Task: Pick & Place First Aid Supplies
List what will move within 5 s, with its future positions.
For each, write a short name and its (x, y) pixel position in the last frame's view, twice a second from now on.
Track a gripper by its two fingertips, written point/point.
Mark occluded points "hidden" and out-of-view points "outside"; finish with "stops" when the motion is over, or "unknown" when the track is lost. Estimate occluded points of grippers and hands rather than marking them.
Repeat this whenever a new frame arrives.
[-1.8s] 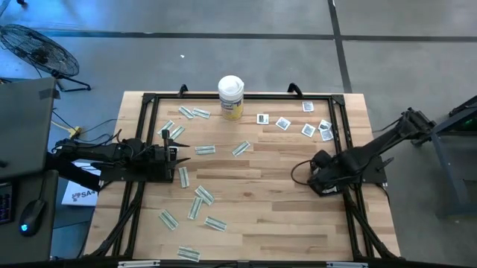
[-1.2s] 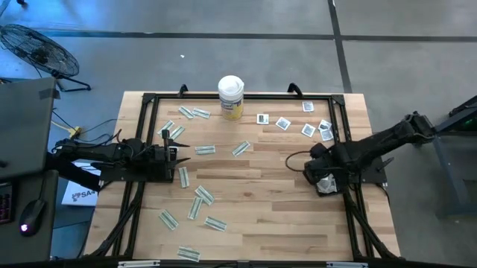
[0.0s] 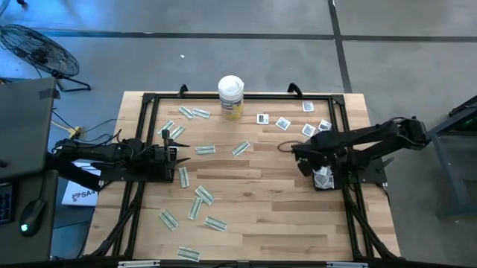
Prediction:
robot's right gripper: (318, 165)/(322, 163) (321, 172)/(322, 168) (323, 174)/(323, 170) (319, 176)/(319, 172) (320, 173)/(321, 169) (302, 140)/(306, 137) (294, 126)/(299, 123) (297, 130)/(305, 128) (288, 136)/(295, 133) (282, 147)/(286, 141) (284, 143)/(287, 140)

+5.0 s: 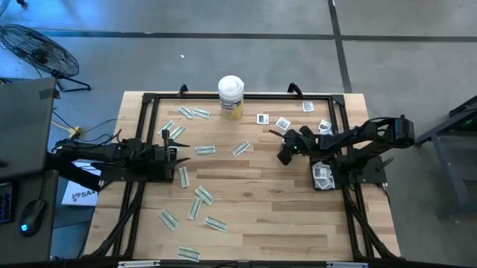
square white wipe packet: hidden hidden (292, 143) (298, 155) hidden hidden (322, 176) stops
robot's right gripper: (284, 143)/(287, 140) (285, 141)/(285, 141) (286, 145)/(286, 145) (307, 166)/(307, 166) (316, 172)/(317, 172) (317, 170)/(320, 166) (298, 142)/(302, 138) (308, 128)/(311, 126) (311, 118)/(317, 119) (316, 122)/(323, 124) (304, 125)/(311, 127)

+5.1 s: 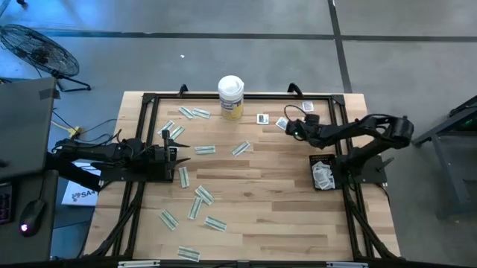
robot's right gripper: (297, 127)/(304, 128) (281, 131)/(288, 130) (294, 133)/(302, 133) (292, 133)/(298, 132) (294, 134)/(297, 133) (297, 131)/(297, 131) (304, 134)/(308, 133) (300, 136)/(305, 136) (300, 137)/(302, 137) (302, 135)/(302, 135) (321, 149)/(321, 149)

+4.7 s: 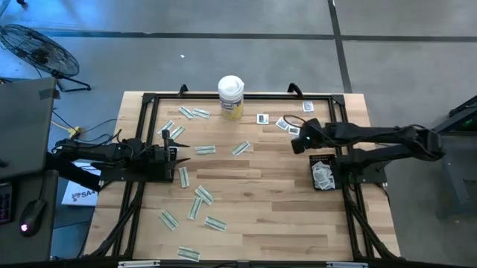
square white wipe packet: (294, 130) (294, 130) (294, 130) hidden hidden hidden hidden hidden hidden hidden (323, 178)
robot's right gripper: (302, 140)/(302, 140) (324, 158)/(324, 158) (325, 164)/(325, 163) (316, 150)/(321, 146) (286, 127)/(291, 126) (287, 132)/(293, 131) (287, 130)/(291, 130) (288, 131)/(289, 131) (289, 136)/(289, 136) (299, 152)/(299, 152) (319, 165)/(319, 165)

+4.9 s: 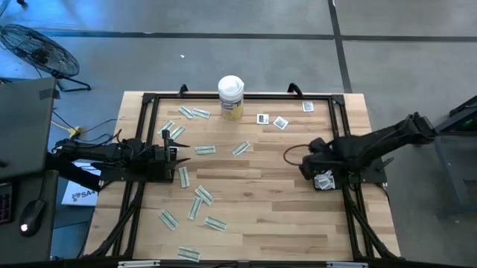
robot's right gripper: (316, 163)/(316, 163) (320, 169)/(321, 169) (303, 143)/(309, 141) (290, 115)/(298, 114) (297, 108)/(305, 108) (298, 105)/(305, 106) (291, 113)/(297, 113) (280, 119)/(286, 118) (289, 119)/(294, 118) stops

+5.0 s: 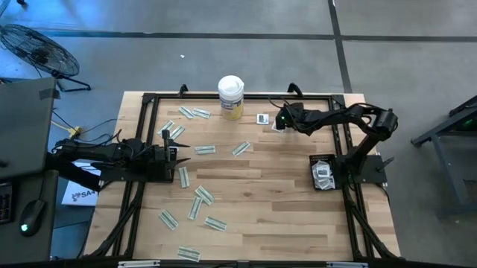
robot's right gripper: (291, 118)/(294, 118) (290, 121)/(295, 121) (292, 121)/(294, 121) (290, 119)/(290, 119) (310, 142)/(310, 142) (329, 168)/(330, 168) (322, 167)/(328, 166) (323, 166)/(323, 166) (325, 166)/(325, 166) (325, 167)/(325, 167) (318, 160)/(318, 160)

